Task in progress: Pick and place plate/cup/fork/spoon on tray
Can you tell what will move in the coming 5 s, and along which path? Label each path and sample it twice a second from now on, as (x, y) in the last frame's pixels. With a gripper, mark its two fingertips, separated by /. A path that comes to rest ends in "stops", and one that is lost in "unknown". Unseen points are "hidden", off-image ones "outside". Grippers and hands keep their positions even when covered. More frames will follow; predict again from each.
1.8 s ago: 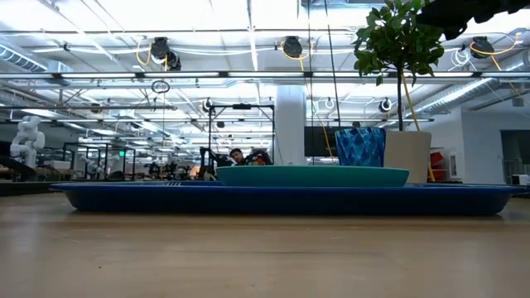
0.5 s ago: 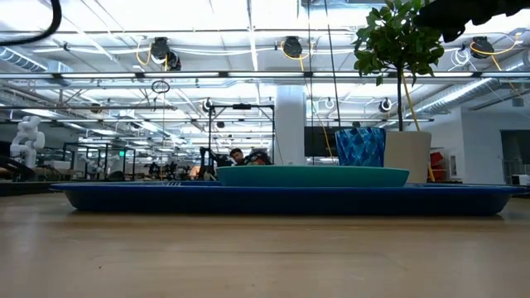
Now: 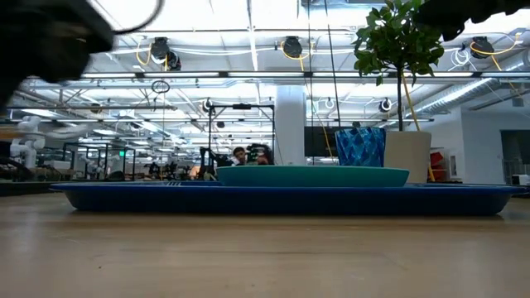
metal spoon with wooden handle: (29, 133) (131, 147) (160, 167) (176, 175) (183, 178) (189, 183) (198, 188) stops
robot's left gripper: outside (124, 151)/(131, 149) (162, 175)/(169, 173) (171, 182)/(177, 181) (176, 192)/(182, 191) (177, 193)/(184, 192) (171, 194)/(190, 190) (177, 192)/(193, 188) (176, 192)/(192, 189) (189, 171)/(203, 168) (212, 123)/(219, 125)

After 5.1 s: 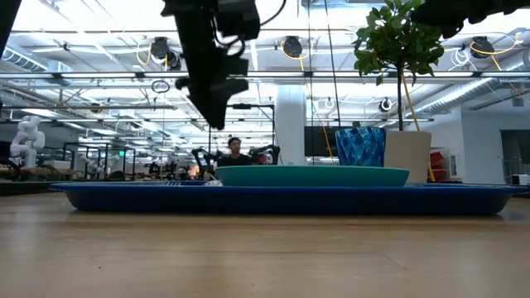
robot's left gripper: (216, 127)/(221, 129) (185, 160)/(184, 164) (198, 148)/(195, 148) (191, 164)/(187, 162) (206, 164)/(201, 164) (212, 181)/(208, 182) (217, 178)/(213, 178) (228, 169)/(225, 170) (231, 188)/(229, 189) (224, 172)/(222, 171) (214, 180)/(212, 180)
robot's right gripper: (414, 12)/(410, 18) (404, 1)/(405, 6) (392, 13)/(394, 16) (378, 16)/(380, 19) (376, 20)/(379, 22) (376, 20)/(378, 23) (376, 20)/(378, 23) (376, 20)/(378, 23) (374, 22)/(377, 24) stops

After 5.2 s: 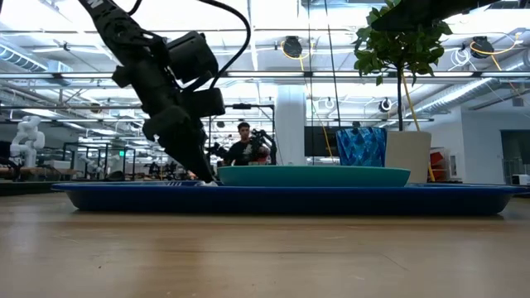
metal spoon with wooden handle: (199, 189) (199, 189) (199, 189) (199, 189) (199, 189) (199, 189) (198, 189) (196, 189) (195, 190) (186, 190) (180, 190)
blue tray: (289, 199) (289, 199) (289, 199) (289, 199) (289, 199) (289, 199) (288, 199) (287, 199) (287, 199) (278, 200) (272, 200)
metal fork: (169, 189) (169, 189) (169, 189) (169, 189) (169, 189) (169, 189) (167, 189) (164, 189) (161, 190) (156, 190) (152, 190)
robot's left gripper: (211, 181)/(211, 181) (214, 178)/(214, 178) (214, 178)/(214, 178) (204, 183)/(204, 183) (203, 183)/(203, 183) (205, 186)/(205, 186) (212, 188)/(212, 188) (208, 201)/(208, 201) (199, 204)/(199, 204) (191, 188)/(191, 188) (188, 188)/(188, 188)

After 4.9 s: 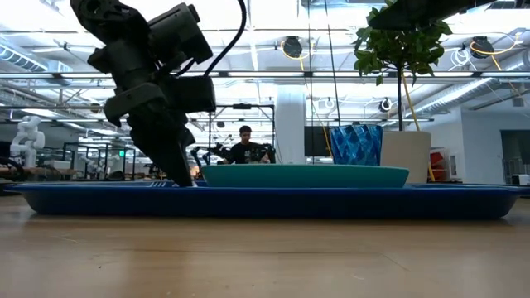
teal plate: (305, 178) (305, 178) (305, 178) (305, 178) (305, 178) (305, 178) (305, 178) (305, 178) (301, 178) (296, 178) (292, 178)
robot's left gripper: (189, 188)/(189, 188) (177, 191)/(177, 191) (170, 193)/(170, 193) (184, 175)/(184, 175) (212, 120)/(212, 120) (214, 91)/(214, 91) (183, 129)/(183, 129) (166, 114)/(166, 114) (164, 108)/(164, 107) stops
robot's right gripper: (371, 23)/(374, 25) (371, 23)/(374, 25) (371, 23)/(374, 25) (371, 23)/(374, 25) (370, 66)/(371, 69) (395, 82)/(390, 85) (430, 129)/(422, 133) (427, 142)/(427, 142) (409, 166)/(409, 166) (404, 171)/(404, 171) (403, 170)/(403, 170)

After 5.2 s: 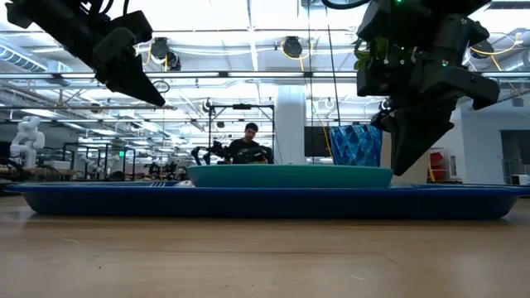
robot's left gripper: (166, 104)/(166, 104) (166, 104)/(166, 104) (167, 103)/(167, 102) (165, 105)/(165, 105) (164, 103)/(164, 103) (172, 94)/(172, 93) (169, 88)/(169, 87) (165, 84)/(165, 83) (165, 84)/(165, 83) (164, 84)/(164, 84) (161, 81)/(161, 80)
robot's right gripper: (397, 168)/(397, 168) (401, 169)/(401, 169) (394, 166)/(394, 166) (424, 155)/(424, 155) (479, 154)/(479, 154) outside (524, 170)/(524, 170) (513, 178)/(513, 178) (518, 189)/(518, 189) (508, 170)/(508, 170) (411, 93)/(411, 93)

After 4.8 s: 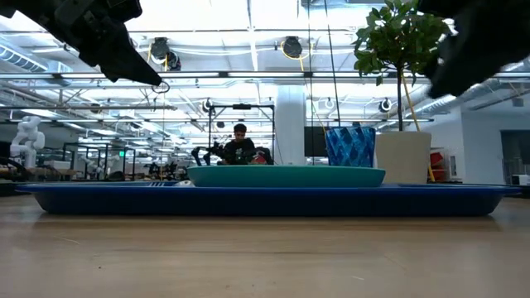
robot's left gripper: (162, 82)/(162, 81) (160, 34)/(159, 33) (129, 21)/(127, 20) (125, 45)/(124, 44) (133, 76)/(133, 76) (132, 85)/(131, 85) (132, 82)/(132, 81) (133, 86)/(131, 85) stops
robot's right gripper: (435, 90)/(435, 90) (392, 44)/(392, 44) (429, 5)/(429, 5) (435, 27)/(435, 27) (434, 44)/(434, 44) (435, 59)/(435, 59) (425, 58)/(425, 58) (426, 67)/(426, 67) stops

